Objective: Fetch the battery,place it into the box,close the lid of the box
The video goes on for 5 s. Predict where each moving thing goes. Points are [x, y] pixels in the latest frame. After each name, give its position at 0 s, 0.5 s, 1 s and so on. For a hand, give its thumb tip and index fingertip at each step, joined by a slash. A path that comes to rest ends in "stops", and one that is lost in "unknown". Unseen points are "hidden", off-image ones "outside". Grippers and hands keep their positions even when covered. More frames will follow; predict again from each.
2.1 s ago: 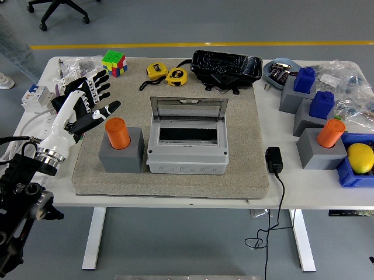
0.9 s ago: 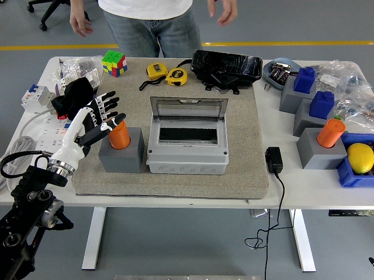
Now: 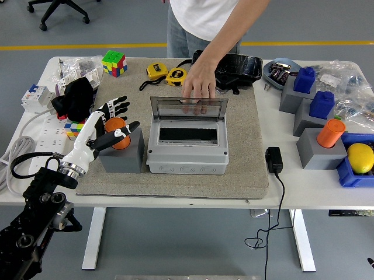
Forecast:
orange cylindrical battery: [119, 135] [119, 135] [119, 135] [120, 134] [120, 134] [120, 134] [119, 135] [118, 135] [115, 135] [110, 127] [115, 115]
left robot hand: [138, 123]/[126, 97] [141, 129]/[129, 103] [144, 131]/[130, 105] [147, 130]/[135, 107] [148, 130]/[136, 108] [148, 131]/[135, 113] [147, 132]/[133, 121] [146, 131]/[129, 125] [144, 130]/[126, 124] [142, 118]/[123, 113] [150, 114]/[132, 103]
human hand on the left: [167, 0]/[164, 2] [165, 5]/[164, 9] [161, 8]/[159, 14] [160, 9]/[159, 15] [160, 8]/[159, 14] [159, 9]/[159, 14] [159, 10]/[158, 16] stops

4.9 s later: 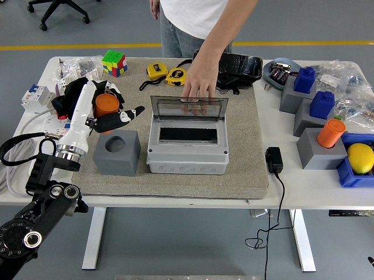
orange cylindrical battery: [107, 114] [146, 118] [182, 142] [191, 143] [194, 137] [195, 129] [196, 129] [195, 131] [181, 135] stops
left robot hand: [144, 108]/[123, 101] [175, 137]/[168, 108] [214, 162]/[203, 136] [223, 161]/[211, 139] [226, 152]/[214, 133] [225, 143]/[212, 126] [224, 143]/[212, 126] [224, 145]/[212, 128] [231, 147]/[217, 123] [246, 115]/[228, 60] [235, 101]/[221, 49]
human hand on the right: [186, 99]/[185, 113] [186, 99]/[185, 113] [186, 99]/[185, 113] [186, 99]/[185, 113] [186, 99]/[185, 113] [186, 99]/[185, 113] [186, 99]/[185, 113] [186, 99]/[185, 113] [186, 99]/[185, 113] [189, 98]/[188, 111] [205, 75]/[204, 87]

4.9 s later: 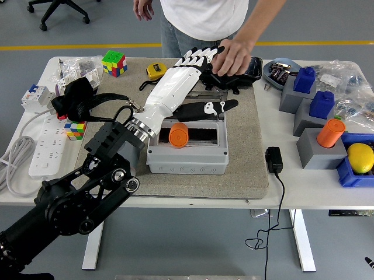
orange cylindrical battery: [179, 135] [180, 138] [192, 138] stops
tinted transparent box lid: [189, 105] [189, 105] [189, 105] [189, 105] [189, 105] [189, 107] [189, 117] [189, 131] stops
left robot hand: [237, 103]/[223, 48] [225, 94]/[214, 53] [225, 95]/[212, 54] [230, 104]/[219, 59] [206, 103]/[193, 73] [199, 109]/[185, 92] [203, 124]/[187, 108] [203, 150]/[189, 130] [190, 99]/[183, 82] [121, 57]/[138, 42] [68, 64]/[96, 55]
human hand on the left: [153, 13]/[150, 19] [164, 4]/[162, 9] [165, 6]/[162, 12] [158, 13]/[156, 20] [158, 15]/[157, 22] [158, 16]/[157, 23] [159, 17]/[157, 23] [159, 17]/[157, 23] outside [55, 26]/[48, 30] outside
human hand on the right: [215, 61]/[214, 72] [163, 130]/[165, 146] [234, 126]/[239, 136] [186, 96]/[185, 109] [185, 94]/[183, 107] [185, 96]/[183, 110] [184, 98]/[182, 112] [184, 98]/[182, 112] [177, 85]/[182, 98] outside outside

